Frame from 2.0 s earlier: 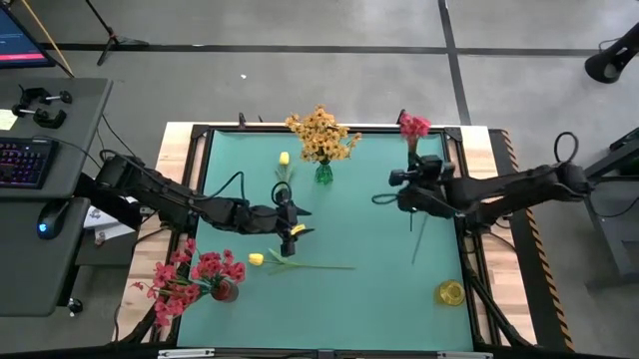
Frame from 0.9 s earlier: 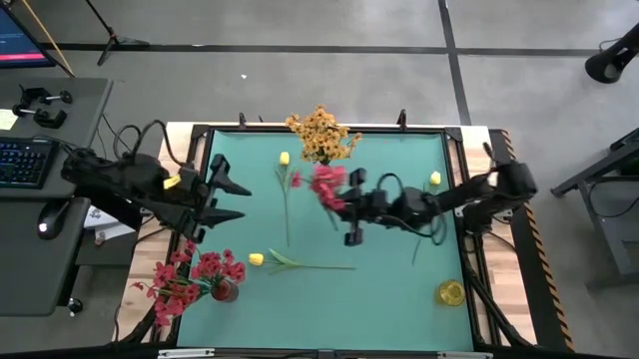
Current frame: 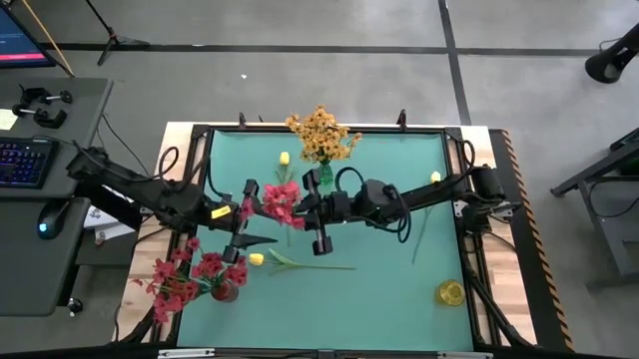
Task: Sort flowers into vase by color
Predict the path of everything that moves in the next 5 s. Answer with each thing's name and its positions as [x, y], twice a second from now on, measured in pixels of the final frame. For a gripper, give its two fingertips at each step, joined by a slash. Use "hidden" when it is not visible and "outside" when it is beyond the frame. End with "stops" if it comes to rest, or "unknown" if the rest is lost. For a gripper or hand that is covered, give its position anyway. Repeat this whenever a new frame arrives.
red flower stem: [280, 206] [272, 220] [274, 230] [272, 227] [258, 219] [232, 205] [205, 192] [173, 207] [168, 229] [179, 237] [175, 240]
robot's left gripper: [283, 220]/[279, 238] [294, 217]/[292, 236] [283, 218]/[279, 237] [305, 219]/[303, 237] [306, 220]/[306, 223] [261, 199]/[261, 199] [232, 194]/[232, 194] [215, 183]/[215, 183] [188, 252]/[188, 252] [199, 259]/[199, 259] [198, 263]/[198, 263]
robot's right gripper: [281, 215]/[281, 215] [283, 223]/[283, 223] [285, 224]/[285, 224] [284, 226]/[284, 226] [283, 225]/[283, 225] [282, 227]/[282, 208] [293, 231]/[298, 208] [310, 235]/[316, 215] [314, 239]/[320, 220] stops

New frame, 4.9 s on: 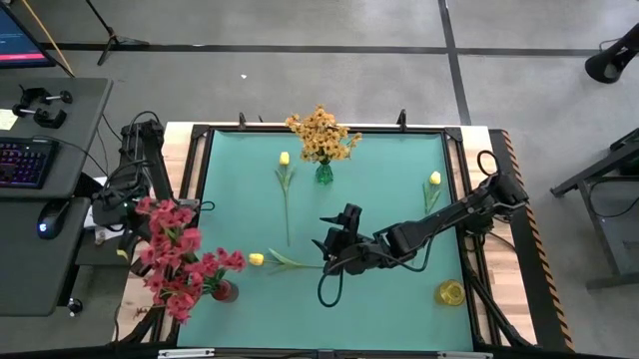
red flower stem: [174, 238] [181, 252] [199, 250] [207, 249] [213, 250] [215, 255] [208, 269] [203, 278] [208, 275] [213, 270] [217, 264]
red flower bunch: [192, 280] [190, 282] [185, 286] [186, 290] [183, 293] [183, 294] [179, 303] [178, 309] [181, 306] [183, 302] [186, 297]
robot's left gripper: [198, 263]/[198, 263] [202, 272]/[202, 272] [211, 272]/[211, 272] [219, 271]/[219, 271] [216, 281]/[216, 281] [218, 278]/[215, 281] [210, 287]/[202, 294] [209, 288]/[200, 295] [211, 285]/[203, 293] [213, 283]/[205, 291] [216, 278]/[209, 287]
robot's right gripper: [313, 238]/[320, 219] [313, 238]/[320, 219] [313, 238]/[320, 219] [313, 238]/[320, 219] [313, 238]/[320, 219] [313, 238]/[320, 219] [313, 238]/[320, 219] [286, 259]/[288, 239] [243, 280]/[241, 262] [227, 295]/[223, 277] [224, 293]/[221, 273]

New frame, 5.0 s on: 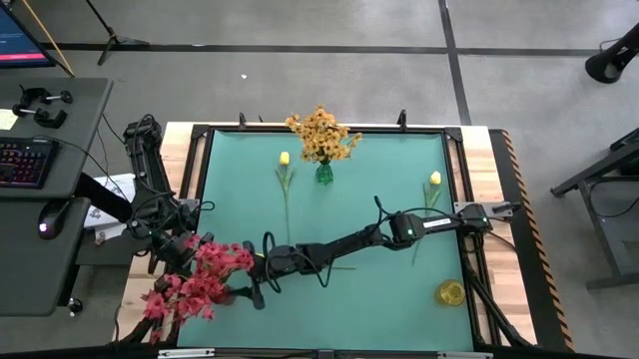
robot's left gripper: [216, 278]/[209, 287] [219, 274]/[212, 283] [220, 273]/[213, 282] [219, 273]/[212, 282] [209, 276]/[200, 285] [201, 266]/[192, 276] [195, 246]/[187, 258] [193, 213]/[189, 227] [210, 199]/[209, 213] [230, 220]/[228, 233] [238, 226]/[236, 238]
robot's right gripper: [224, 293]/[221, 273] [225, 297]/[223, 278] [227, 296]/[227, 279] [228, 294]/[228, 281] [229, 295]/[229, 281] [230, 295]/[229, 281] [230, 295]/[229, 282] [232, 288]/[231, 275] [252, 275]/[250, 262] [286, 262]/[285, 250] [290, 257]/[288, 244]

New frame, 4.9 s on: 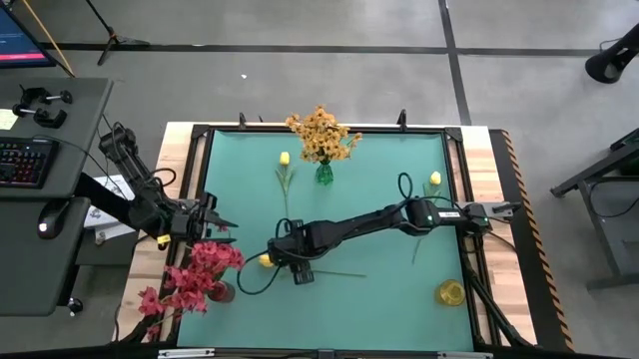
yellow tulip: [306, 268] [306, 268] [306, 268] [306, 267] [313, 260] [343, 244] [393, 222] [417, 235] [420, 252] [424, 259] [429, 263]
robot's right gripper: [292, 262]/[290, 249] [302, 271]/[301, 258] [299, 270]/[301, 257] [302, 273]/[303, 261] [311, 255]/[311, 255] [346, 238]/[346, 238] [400, 214]/[400, 214] [414, 238]/[414, 238] [419, 258]/[419, 258] [419, 263]/[419, 263] [427, 269]/[427, 269]

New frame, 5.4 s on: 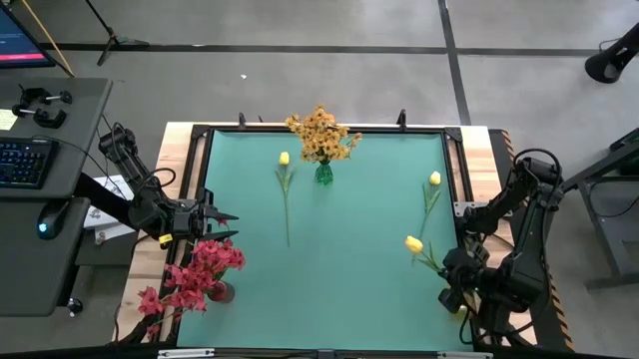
yellow tulip: [433, 265] [431, 265] [431, 267] [426, 267] [410, 264] [396, 260] stops
yellow glass vase: [456, 303] [456, 305] [456, 307] [455, 307] [446, 302] [437, 296] stops
robot's right gripper: [440, 272]/[440, 272] [437, 271]/[437, 271] [435, 274]/[435, 273] [435, 280]/[441, 271] [442, 286]/[451, 276] [429, 287]/[438, 279] [420, 287]/[428, 278] [416, 289]/[430, 275] [417, 292]/[434, 276] [419, 294]/[435, 278] [417, 296]/[431, 281]

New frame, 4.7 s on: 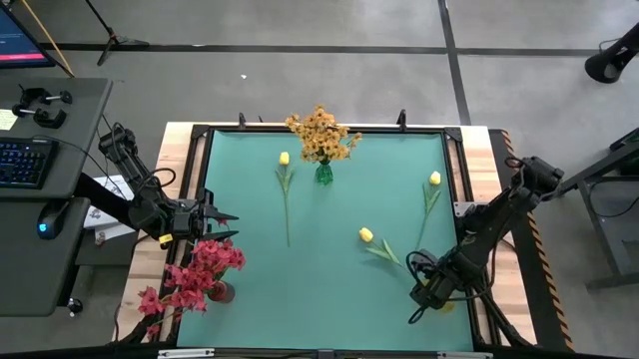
yellow tulip: [396, 260] [396, 261] [390, 260] [383, 249] [376, 237] [368, 224] [375, 212] [384, 206] [384, 215] stops
yellow glass vase: [439, 296] [440, 296] [431, 291] [418, 275] [404, 257] [389, 239] [388, 235] [392, 235] stops
robot's right gripper: [419, 294]/[434, 278] [419, 294]/[430, 281] [413, 290]/[422, 278] [391, 272]/[400, 260] [382, 249]/[391, 235] [375, 235]/[387, 223] [374, 232]/[393, 219] [382, 226]/[401, 214] [392, 239]/[410, 225] [401, 234]/[418, 221] [411, 195]/[434, 194]

